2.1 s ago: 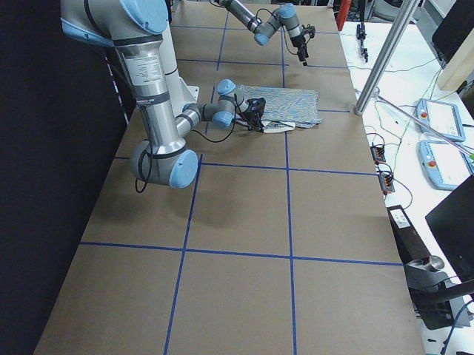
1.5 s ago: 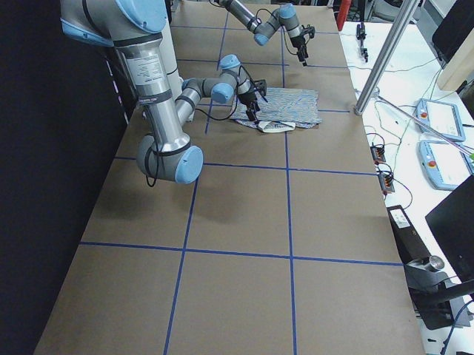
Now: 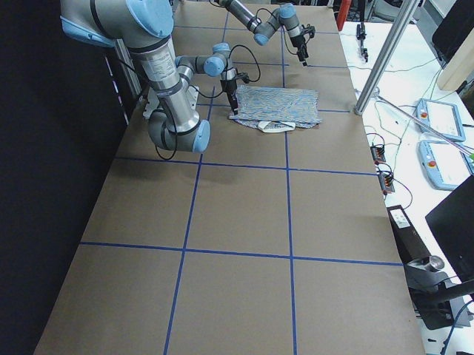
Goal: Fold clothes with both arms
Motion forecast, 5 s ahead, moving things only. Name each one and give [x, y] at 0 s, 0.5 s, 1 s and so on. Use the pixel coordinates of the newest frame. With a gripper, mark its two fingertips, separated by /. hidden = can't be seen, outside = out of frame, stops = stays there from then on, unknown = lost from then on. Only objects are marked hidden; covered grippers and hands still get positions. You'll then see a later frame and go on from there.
robot's right gripper: [234, 112]/[236, 115] [236, 115]/[237, 115] [236, 120]/[236, 120] [232, 126]/[232, 126] [231, 120]/[234, 125] [235, 116]/[239, 123] [238, 121]/[240, 123] [239, 122]/[239, 122] [238, 125]/[238, 125] [232, 128]/[232, 129] [242, 117]/[245, 124]

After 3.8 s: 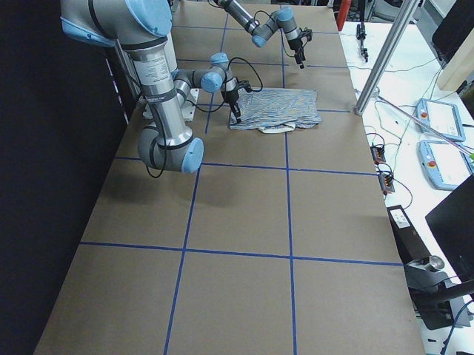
robot's left gripper: [303, 64]/[301, 71] [302, 64]/[300, 72] [302, 64]/[300, 72] [302, 64]/[301, 71] [302, 64]/[301, 71] [302, 64]/[300, 71] [302, 64]/[300, 71] [302, 64]/[300, 71] [302, 63]/[300, 70] [282, 72]/[282, 76] [252, 80]/[254, 82]
robot's right gripper: [239, 123]/[239, 123] [234, 129]/[234, 129] [234, 122]/[237, 127] [258, 113]/[262, 121] [276, 117]/[280, 125] [276, 121]/[281, 129] [281, 134]/[288, 141] [290, 145]/[298, 152] [288, 133]/[294, 143] [268, 116]/[269, 131] [259, 111]/[256, 128]

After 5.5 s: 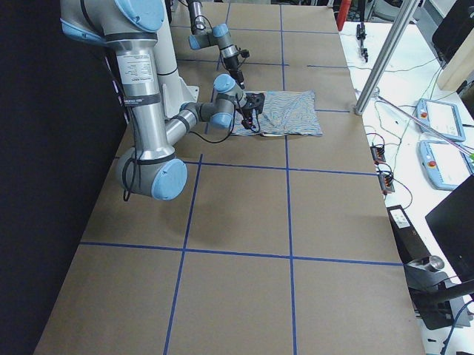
robot's right gripper: [258, 111]/[255, 127] [258, 111]/[255, 127] [258, 111]/[255, 127] [258, 111]/[254, 127] [256, 110]/[251, 125] [251, 112]/[243, 122] [244, 117]/[237, 125] [242, 119]/[235, 126] [244, 121]/[237, 128] [243, 123]/[238, 128] [241, 125]/[241, 125]

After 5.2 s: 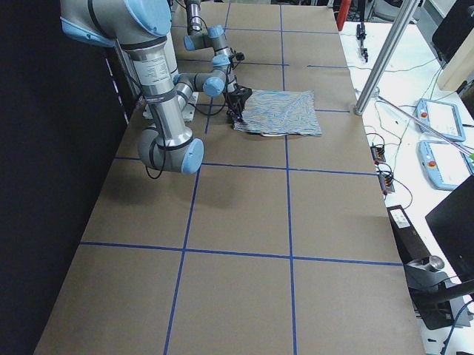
striped shirt: [277, 112] [266, 108] [256, 105] [258, 105] [260, 106] stops
robot's left gripper: [235, 95]/[235, 95] [228, 73]/[228, 73] [224, 64]/[224, 64] [240, 71]/[240, 71] [254, 74]/[254, 74] [263, 82]/[263, 82] [263, 84]/[264, 84] [266, 76]/[268, 81] [271, 65]/[271, 72] stops
robot's right gripper: [241, 120]/[241, 121] [236, 100]/[236, 101] [231, 95]/[230, 96] [248, 100]/[247, 100] [265, 106]/[265, 107] [269, 110]/[269, 110] [272, 111]/[272, 111] [276, 105]/[273, 110] [270, 99]/[267, 110] [259, 104]/[260, 114] [262, 107]/[263, 116]

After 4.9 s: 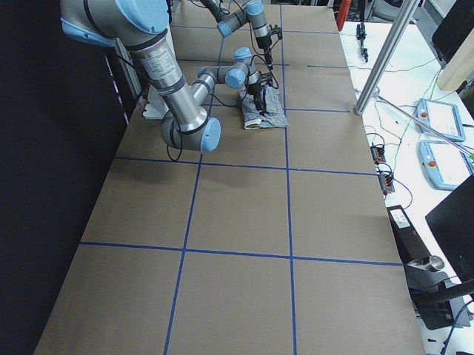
robot's left gripper: [270, 65]/[270, 72] [270, 66]/[270, 73] [269, 66]/[270, 73] [266, 71]/[267, 78] [262, 83]/[263, 91] [264, 84]/[265, 93] [278, 77]/[279, 86] [279, 73]/[280, 82] [261, 81]/[261, 89] [254, 84]/[253, 92] [250, 78]/[247, 87]
robot's right gripper: [261, 106]/[262, 115] [274, 108]/[275, 117] [302, 115]/[303, 124] [308, 110]/[310, 120] [306, 110]/[308, 120] [305, 111]/[307, 122] stops

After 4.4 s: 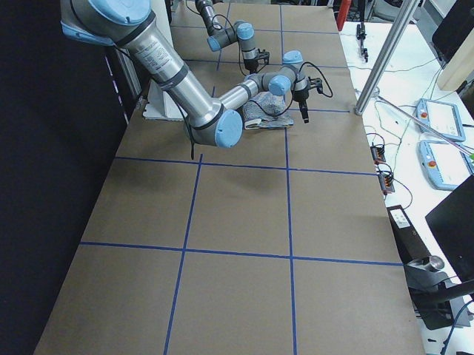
robot's left gripper: [255, 84]/[254, 92] [251, 80]/[248, 89] [250, 75]/[247, 84] [250, 72]/[246, 80] [260, 58]/[256, 66] [273, 22]/[266, 31] outside/[273, 2] outside outside stops
robot's right gripper: [304, 112]/[306, 123] [304, 113]/[306, 124] [303, 115]/[305, 126] [300, 115]/[303, 126] [287, 119]/[291, 132] [288, 148]/[295, 163] [281, 182]/[289, 201] [263, 208]/[266, 231] [249, 223]/[246, 248] [246, 225]/[242, 251] [246, 226]/[243, 251]

